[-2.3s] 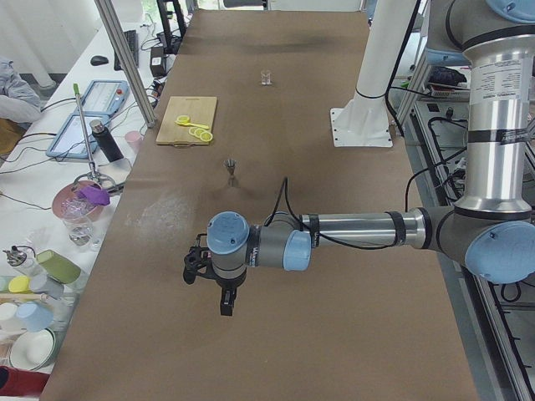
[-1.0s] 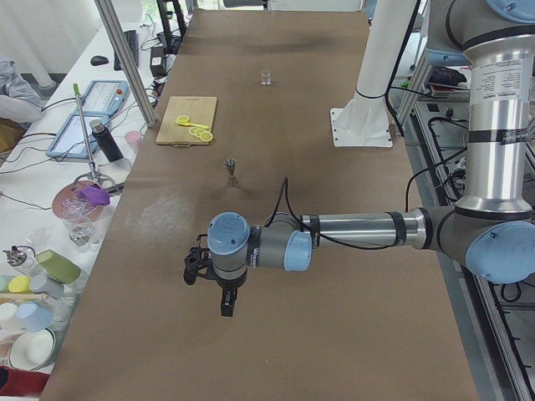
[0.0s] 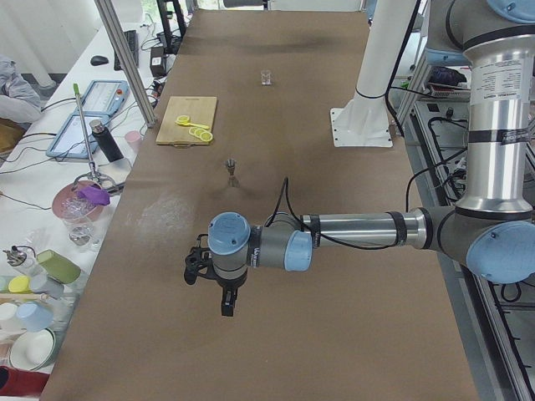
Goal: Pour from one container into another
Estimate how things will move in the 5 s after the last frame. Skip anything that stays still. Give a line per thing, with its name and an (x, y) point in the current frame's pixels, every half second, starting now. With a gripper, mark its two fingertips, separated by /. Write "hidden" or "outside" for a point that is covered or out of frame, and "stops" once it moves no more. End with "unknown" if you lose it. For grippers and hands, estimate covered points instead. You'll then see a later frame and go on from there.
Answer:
robot's left gripper: (230, 309)/(236, 278) (230, 309)/(235, 278) (230, 308)/(235, 277) (230, 308)/(235, 277) (229, 307)/(235, 276) (228, 306)/(234, 275) (229, 302)/(234, 272) (231, 299)/(236, 268) (231, 299)/(237, 268) (233, 299)/(239, 268) (242, 301)/(247, 269)
robot's right gripper: (266, 13)/(268, 6) (266, 13)/(269, 6) (266, 13)/(268, 6) (265, 14)/(266, 7) (261, 15)/(262, 8) (260, 16)/(261, 8) (259, 17)/(259, 10) (256, 22)/(253, 15) (257, 30)/(251, 24) (255, 37)/(247, 31) (255, 38)/(245, 34)

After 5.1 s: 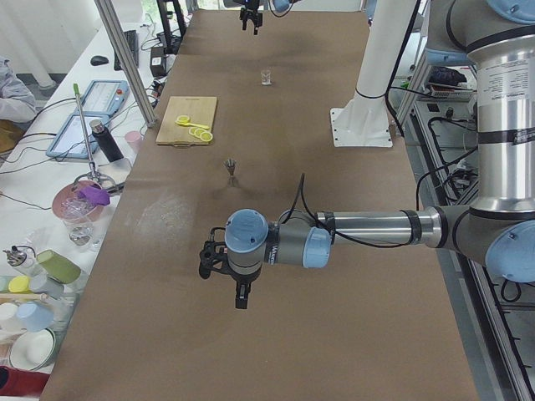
robot's left gripper: (243, 301)/(247, 270) (243, 300)/(248, 269) (246, 303)/(250, 271) (246, 302)/(250, 270) (253, 306)/(256, 275) (253, 311)/(257, 279) (251, 313)/(255, 282) (241, 305)/(247, 274) (221, 277)/(233, 248) (213, 262)/(229, 237) (202, 241)/(224, 224)
robot's right gripper: (255, 39)/(245, 35) (259, 46)/(246, 43) (264, 52)/(249, 50) (266, 53)/(251, 50) (269, 55)/(254, 52) (273, 63)/(258, 62) (273, 71)/(258, 70) (276, 74)/(260, 73) (274, 76)/(259, 76) stops

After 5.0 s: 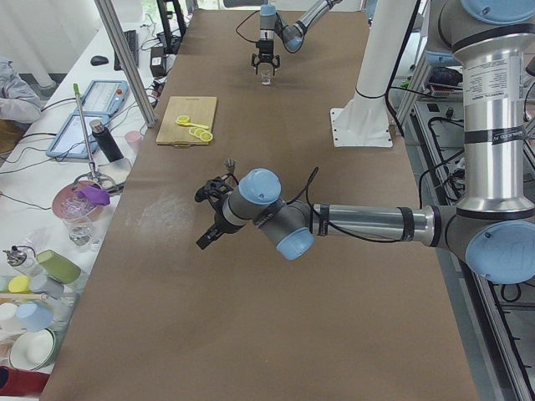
small clear glass cup: (266, 78) (266, 78) (266, 78) (265, 78) (265, 77) (264, 77) (260, 71) (255, 65) (250, 60) (246, 57) (243, 54)
robot's left gripper: (203, 243)/(224, 226) (202, 221)/(224, 208) (206, 210)/(226, 198) (206, 205)/(225, 193) (211, 201)/(230, 189) (216, 211)/(235, 199) (219, 208)/(236, 195) (245, 192)/(255, 179) (252, 198)/(258, 182) (251, 200)/(253, 185) (248, 196)/(248, 181)
robot's right gripper: (273, 80)/(257, 79) (272, 83)/(257, 82) (272, 83)/(257, 82) (271, 83)/(258, 83) (270, 84)/(259, 83) (268, 83)/(260, 83) (264, 78)/(256, 78) (258, 71)/(250, 70) (256, 68)/(248, 67) (249, 64)/(241, 63) (246, 60)/(238, 59)

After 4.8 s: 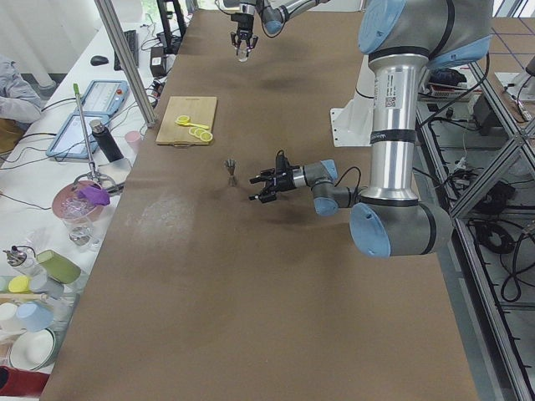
small clear glass cup: (242, 54) (244, 53) (245, 52) (246, 51) (247, 51) (248, 51) (248, 50) (248, 49) stops
steel double-cone jigger: (232, 172) (232, 172) (232, 172) (232, 172) (232, 172) (234, 167) (240, 153) (246, 138) (251, 126) (252, 121) (255, 116)
robot's left gripper: (249, 198)/(250, 183) (240, 192)/(240, 177) (234, 183)/(234, 169) (233, 182)/(233, 168) (230, 183)/(230, 171) (227, 178)/(227, 171) (226, 171)/(226, 167) (232, 151)/(232, 148) (247, 128)/(248, 126) (248, 121)/(250, 118) (251, 121)/(252, 118)
robot's right gripper: (246, 61)/(238, 60) (247, 59)/(239, 58) (249, 58)/(240, 57) (249, 56)/(241, 55) (251, 57)/(242, 56) (252, 59)/(244, 57) (252, 59)/(244, 57) (251, 58)/(243, 56) (252, 56)/(243, 54) stops

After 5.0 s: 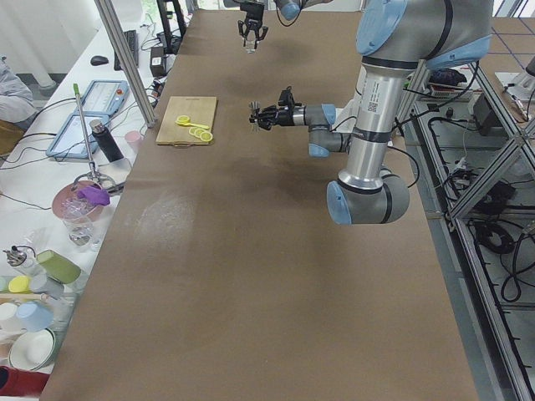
small clear glass cup: (251, 46) (252, 47) (253, 49) (254, 51) (256, 55) (258, 59) (260, 62) (260, 64) (258, 65) stops
steel double-cone jigger: (254, 116) (259, 112) (264, 107) (263, 102) (257, 95) stops
robot's left gripper: (250, 121)/(251, 118) (256, 123)/(258, 120) (260, 111)/(261, 109) (259, 107)/(261, 105) (251, 99)/(253, 97) (250, 94)/(252, 92) stops
robot's right gripper: (254, 53)/(245, 51) (255, 53)/(246, 51) (256, 55)/(246, 53) (258, 59)/(248, 57) (259, 62)/(250, 60) (262, 65)/(252, 64) (265, 68)/(255, 67) (264, 71)/(254, 70) (263, 72)/(253, 71) stops

